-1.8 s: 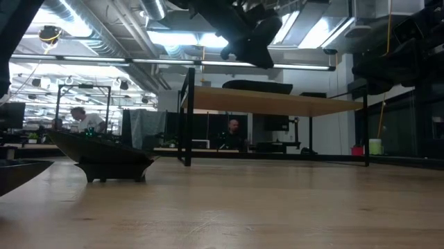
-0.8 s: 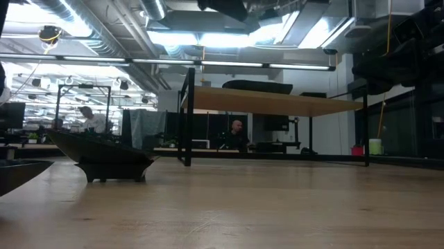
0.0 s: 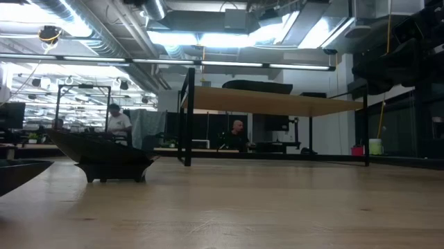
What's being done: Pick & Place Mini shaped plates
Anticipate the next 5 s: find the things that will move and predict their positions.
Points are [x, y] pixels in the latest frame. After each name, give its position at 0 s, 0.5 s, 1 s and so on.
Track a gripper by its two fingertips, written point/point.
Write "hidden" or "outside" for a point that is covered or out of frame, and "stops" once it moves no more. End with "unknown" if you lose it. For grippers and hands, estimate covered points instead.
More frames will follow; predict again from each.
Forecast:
black oval plate: [101, 147] [101, 147] [101, 147] [102, 148] [104, 148] [111, 141] [139, 105] [166, 70] [191, 42] [213, 35] [220, 48]
robot's left gripper: [136, 6]/outside [90, 41]/[79, 35] [68, 121]/[47, 124] [72, 136]/[49, 143] [78, 145]/[57, 154] [64, 152]/[64, 152] [91, 101]/[91, 101] [125, 62]/[125, 62] [162, 14]/[162, 14] [193, 24]/[193, 24] [207, 42]/[207, 42]

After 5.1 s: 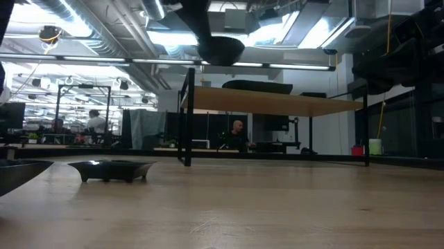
black oval plate: [221, 51] [225, 60] [229, 66] [233, 70] [240, 70] [238, 73] [236, 76] [239, 74] [243, 70] [242, 74] [244, 82]
robot's left gripper: [209, 46]/[209, 46] [210, 56]/[210, 56] [214, 61]/[214, 61] [219, 66]/[219, 66] [222, 66]/[222, 66] [221, 68]/[221, 68] [221, 72]/[218, 74] [226, 69]/[221, 72] [224, 69]/[224, 70] [222, 72]/[221, 72] [222, 77]/[222, 77]

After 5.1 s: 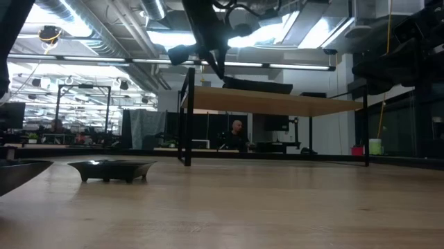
robot's left gripper: [222, 78]/[221, 78] [223, 77]/[218, 79] [188, 71]/[183, 72] [173, 46]/[170, 45] [151, 90]/[149, 88] [158, 77]/[156, 74] [158, 77]/[156, 74] [158, 77]/[156, 74] [158, 77]/[155, 74] [150, 70]/[146, 65] [125, 26]/[117, 16]

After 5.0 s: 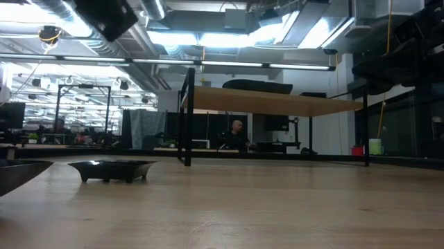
black square footed dish: [112, 170] [112, 170] [112, 170] [112, 170] [115, 171] [130, 135] [151, 76] [173, 16] hidden [246, 11] [268, 22]
robot's left gripper: [125, 26]/[117, 16] [107, 104]/[95, 101] [115, 148]/[104, 150] [107, 162]/[97, 165] [108, 179]/[99, 183] [99, 178]/[98, 178] [98, 84]/[98, 84] outside outside outside [265, 9]/[265, 9]

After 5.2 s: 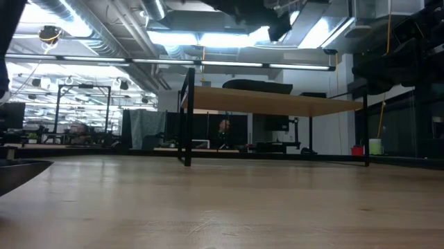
black square footed dish: [279, 27] [297, 43] [298, 54] [284, 50] [243, 29] [200, 6] [202, 5] [210, 23] [202, 22] [203, 18] [205, 15]
robot's left gripper: [280, 22]/[280, 22] [305, 43]/[305, 43] [308, 56]/[308, 56] [287, 53]/[287, 53] [242, 27]/[242, 27] outside outside [204, 4]/[204, 4] [188, 2]/[188, 1] [186, 4]/[186, 4] [184, 0]/[184, 0]
robot's right gripper: [360, 68]/[355, 71] [360, 68]/[355, 71] [360, 68]/[355, 71] [360, 68]/[355, 71] [360, 68]/[355, 71] [360, 45]/[355, 49] outside outside outside outside outside

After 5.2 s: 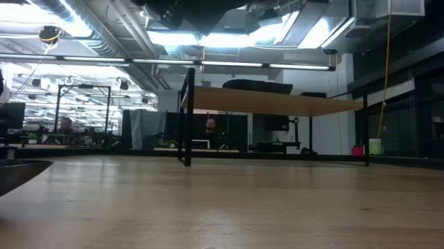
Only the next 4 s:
black square footed dish: [206, 13] [217, 11] [230, 12] [275, 32] [302, 65] [309, 82] [311, 88] stops
robot's left gripper: outside outside outside [176, 29]/[175, 26] [171, 38]/[170, 35] stops
robot's right gripper: outside outside outside [277, 20]/[277, 20] [304, 61]/[304, 61] [312, 83]/[312, 83] [313, 84]/[313, 84] [311, 84]/[309, 82] [311, 84]/[309, 81]

